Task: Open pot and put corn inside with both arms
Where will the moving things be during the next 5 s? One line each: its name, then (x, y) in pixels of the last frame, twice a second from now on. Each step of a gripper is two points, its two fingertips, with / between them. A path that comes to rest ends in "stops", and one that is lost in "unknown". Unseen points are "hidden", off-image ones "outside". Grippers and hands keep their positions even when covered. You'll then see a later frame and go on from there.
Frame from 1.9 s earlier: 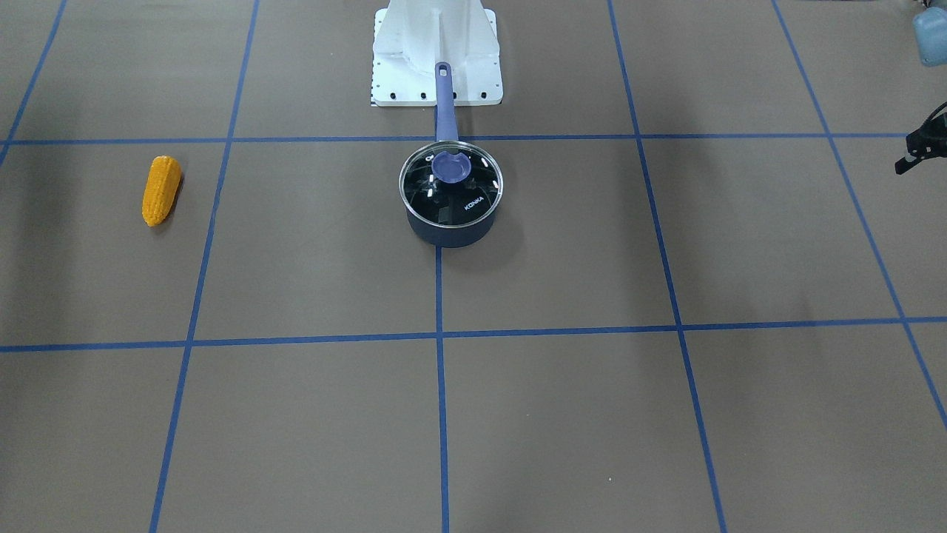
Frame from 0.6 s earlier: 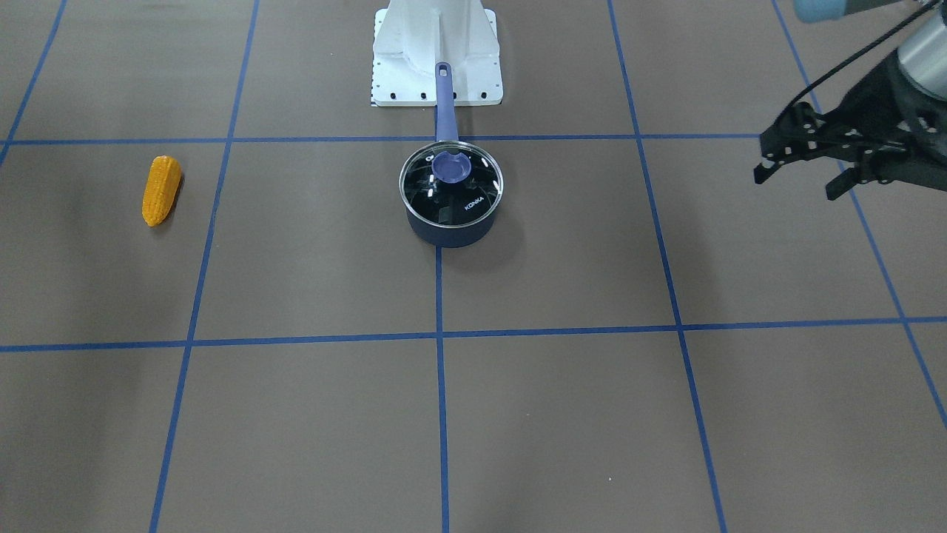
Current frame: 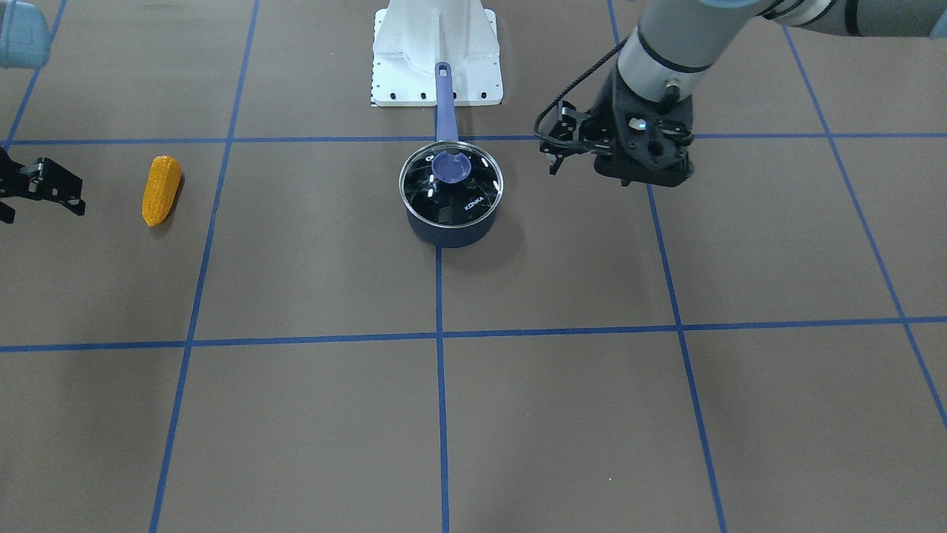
glass lid with blue knob: (451, 182) (451, 182) (451, 182) (451, 182) (451, 182) (451, 182) (451, 182) (450, 182) (458, 183) (474, 186) (490, 188)
robot's left gripper: (620, 183)/(555, 172) (537, 181)/(473, 171) (504, 182)/(445, 171) (493, 187)/(436, 175) (485, 195)/(431, 182) (482, 188)/(429, 176) (475, 181)/(425, 170) (469, 178)/(427, 169) (467, 178)/(430, 170) (469, 170)/(430, 160) (514, 179)/(473, 167)
robot's right gripper: (81, 209)/(15, 216) (125, 188)/(64, 193) (142, 176)/(84, 183) (162, 175)/(107, 182) (166, 175)/(111, 182) (165, 177)/(110, 184) (164, 179)/(109, 186) (165, 184)/(111, 190) (167, 185)/(113, 192) (184, 194)/(130, 202) (186, 192)/(133, 200)

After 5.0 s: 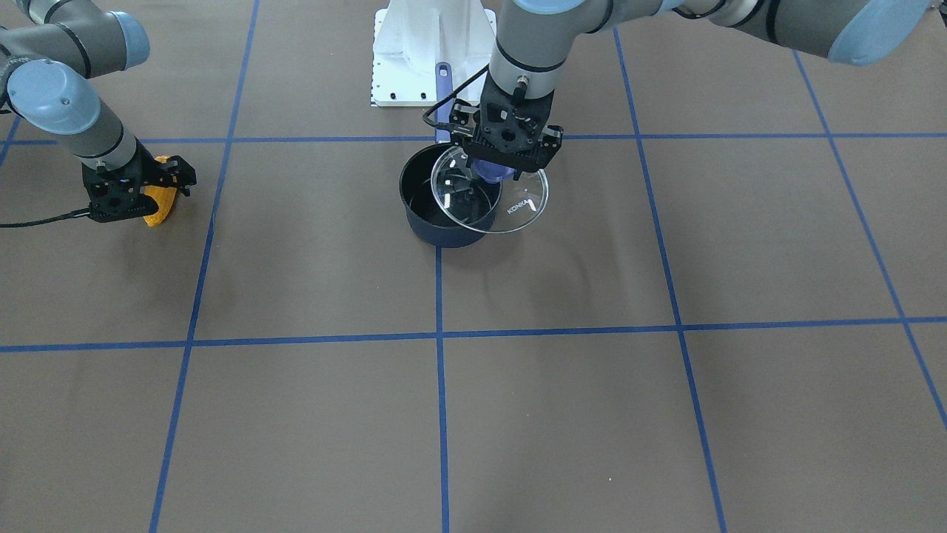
yellow corn cob: (161, 190) (161, 190) (161, 191) (160, 193) (202, 190) (266, 185) (330, 180) (385, 167) (429, 158) (440, 166) (442, 195)
glass lid with blue knob: (490, 188) (523, 203) (539, 210) (545, 212) (581, 216) (631, 219) (681, 223) (712, 224) (729, 228) (710, 247) (718, 256)
robot's left gripper: (514, 179)/(473, 167) (553, 195)/(510, 183) (564, 200)/(522, 188) (568, 203)/(527, 191) (593, 208)/(552, 195) (645, 212)/(606, 197) (700, 219)/(663, 204) (755, 216)/(719, 200) (756, 225)/(723, 209) (733, 246)/(699, 230) (741, 254)/(708, 239)
robot's right gripper: (186, 192)/(133, 200) (187, 185)/(141, 193) (174, 177)/(145, 183) (171, 177)/(150, 182) (180, 183)/(159, 188) (240, 191)/(218, 197) (337, 166)/(315, 172) (408, 146)/(386, 153) (437, 143)/(417, 150) (446, 147)/(424, 155) (454, 146)/(425, 156)

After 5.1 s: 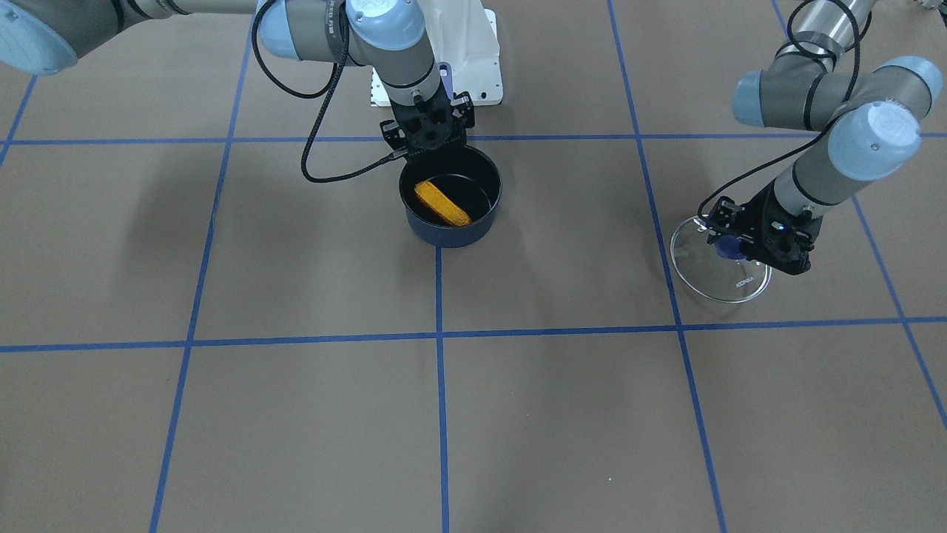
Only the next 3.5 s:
robot's left gripper: (745, 256)/(711, 242) (745, 269)/(710, 253) (761, 271)/(719, 253) (841, 263)/(790, 241) outside/(911, 204) outside outside outside
robot's right gripper: (457, 145)/(421, 158) (454, 157)/(403, 174) (430, 181)/(375, 196) (343, 243)/(278, 252) (122, 319)/(36, 326) outside outside outside

